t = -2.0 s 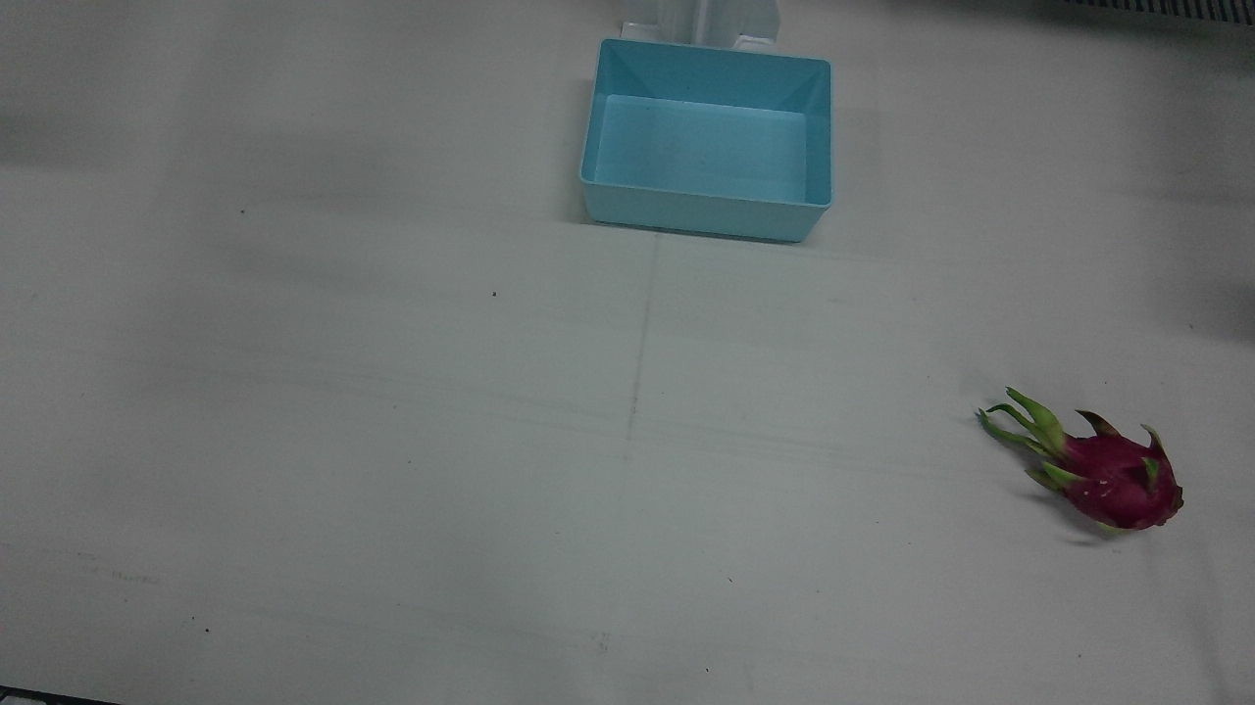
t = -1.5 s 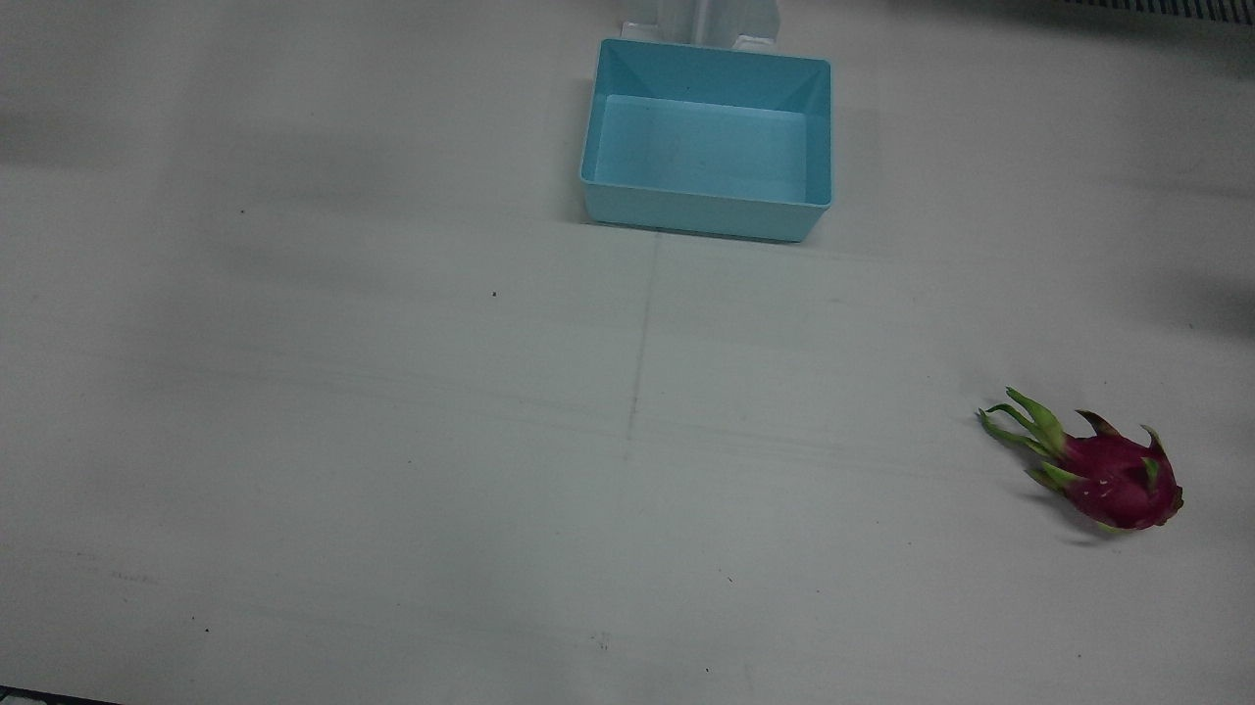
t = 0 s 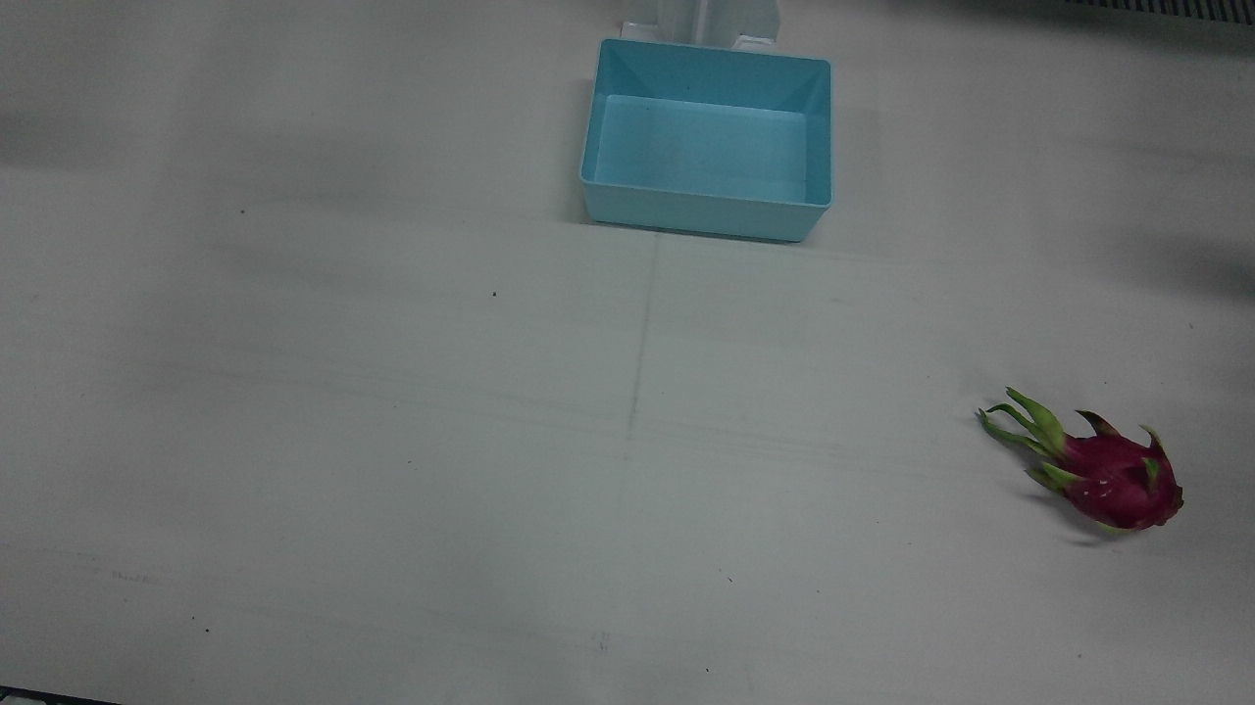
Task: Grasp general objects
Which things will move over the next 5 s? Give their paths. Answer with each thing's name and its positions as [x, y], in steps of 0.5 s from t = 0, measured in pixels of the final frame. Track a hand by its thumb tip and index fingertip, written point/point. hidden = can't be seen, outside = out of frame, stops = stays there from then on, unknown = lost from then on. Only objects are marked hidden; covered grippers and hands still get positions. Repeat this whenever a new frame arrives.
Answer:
pink dragon fruit: [1096, 470] [1096, 470] [1096, 470] [1096, 470] [1097, 472] [1100, 476] [1103, 480] [1108, 483] [1114, 486] [1120, 489] [1132, 493]
white five-fingered robot hand: outside outside [1253, 358]/[1235, 414] [1234, 367]/[1162, 420] [1205, 382]/[1105, 439] [1165, 402]/[1069, 472] [1125, 423]/[1033, 506] [1109, 432]/[1023, 529] [1108, 434]/[1029, 545] [1106, 436]/[1034, 561] [1111, 438]/[1072, 543]

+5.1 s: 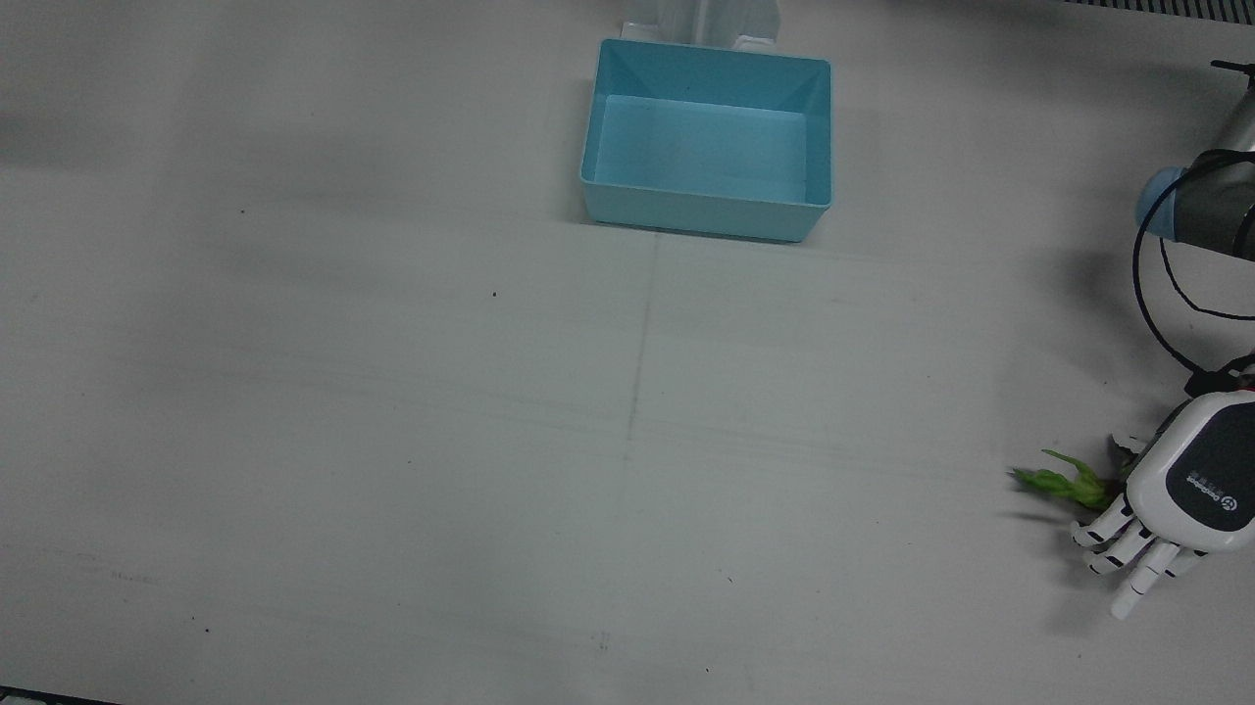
pink dragon fruit: [1133, 493] [1161, 493] [1198, 487] [1194, 486] [1189, 484] [1187, 488] stops
white five-fingered robot hand: [1112, 439]/[1079, 539] [1116, 440]/[1113, 532] [1121, 427]/[1145, 515] [1148, 414]/[1181, 495] [1176, 401]/[1217, 475] [1211, 419]/[1222, 521] [1250, 447]/[1217, 590] [1240, 446]/[1195, 585] [1222, 440]/[1171, 568] [1209, 437]/[1154, 563] [1198, 435]/[1139, 563]

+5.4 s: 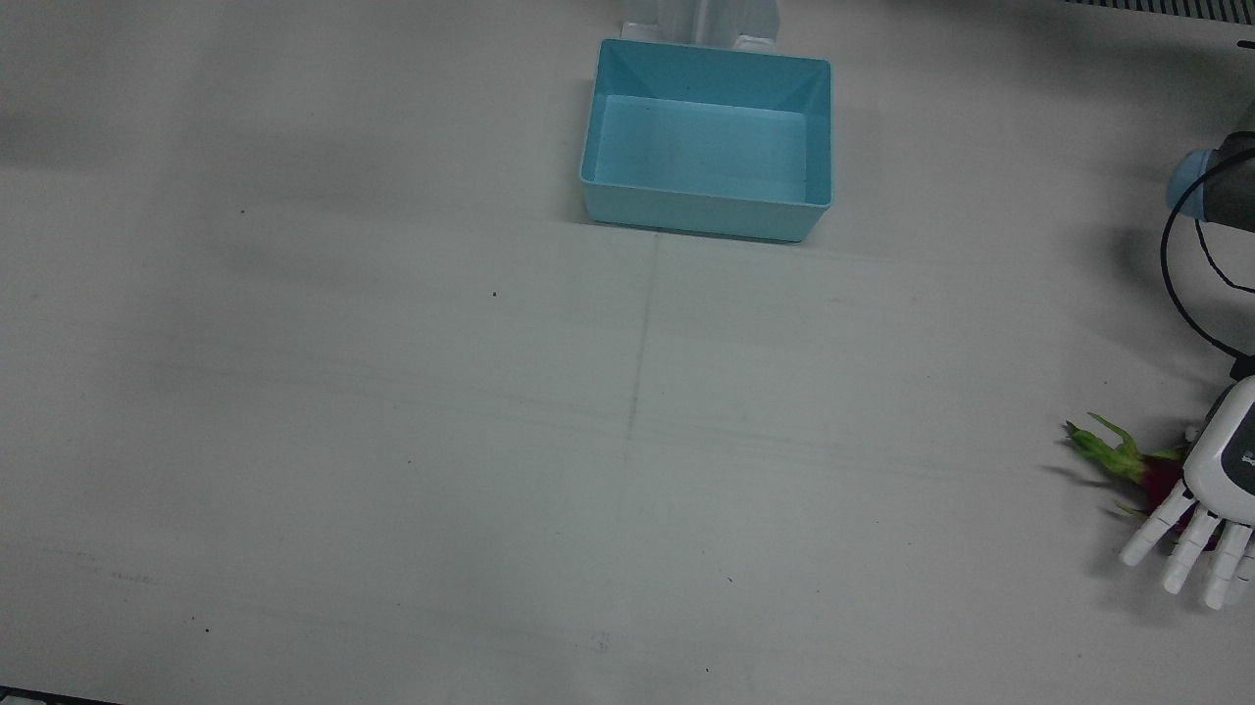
pink dragon fruit: [1175, 488] [1173, 488] [1171, 489] [1207, 463] [1251, 431] hidden [1135, 317] [1041, 245] [900, 153] [797, 88] [727, 56]
white five-fingered robot hand: [1188, 433]/[1126, 562] [1173, 430]/[1136, 547] [1158, 428]/[1147, 532] outside outside outside [1129, 215]/[1077, 345] [1056, 155]/[979, 267] [941, 75]/[843, 167] [847, 27]/[743, 96] [784, 0]/[670, 53]

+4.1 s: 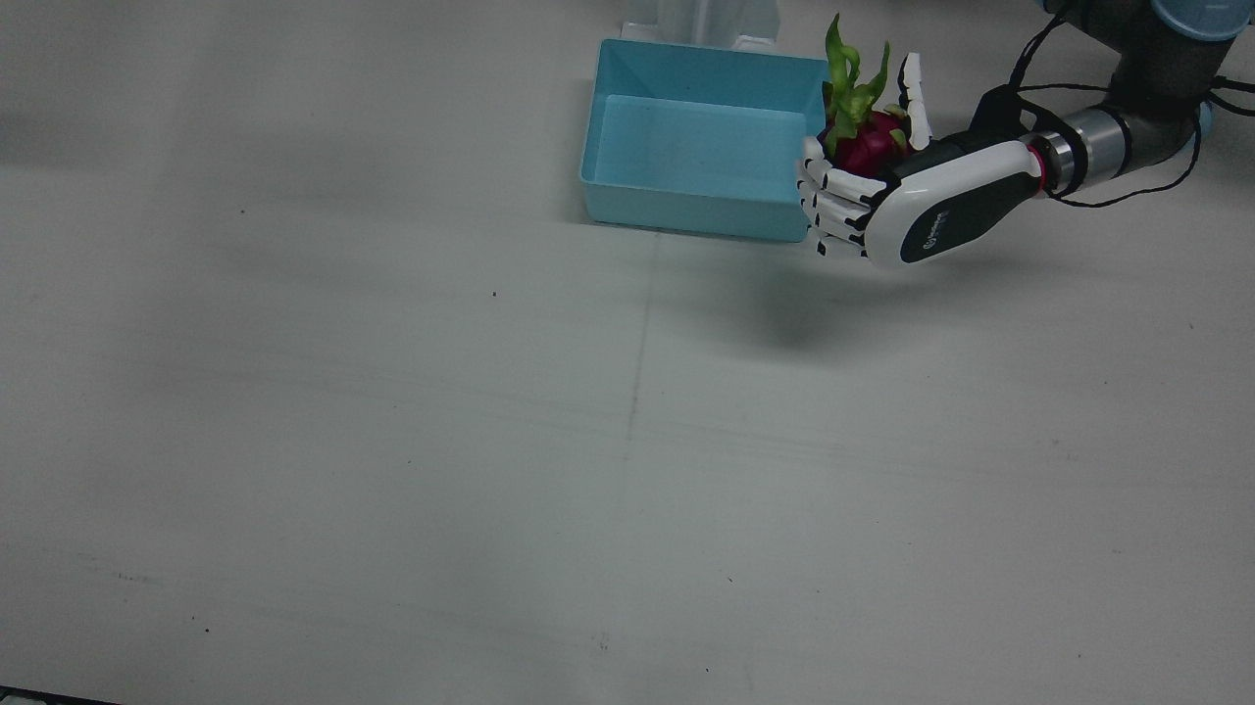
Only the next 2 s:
pink dragon fruit: [865, 131] [772, 73] [722, 62] [703, 84] [688, 102]
white five-fingered robot hand: [912, 57]/[810, 143] [823, 17]/[718, 79] [782, 0]/[662, 53] [773, 0]/[629, 54] [767, 0]/[604, 55]

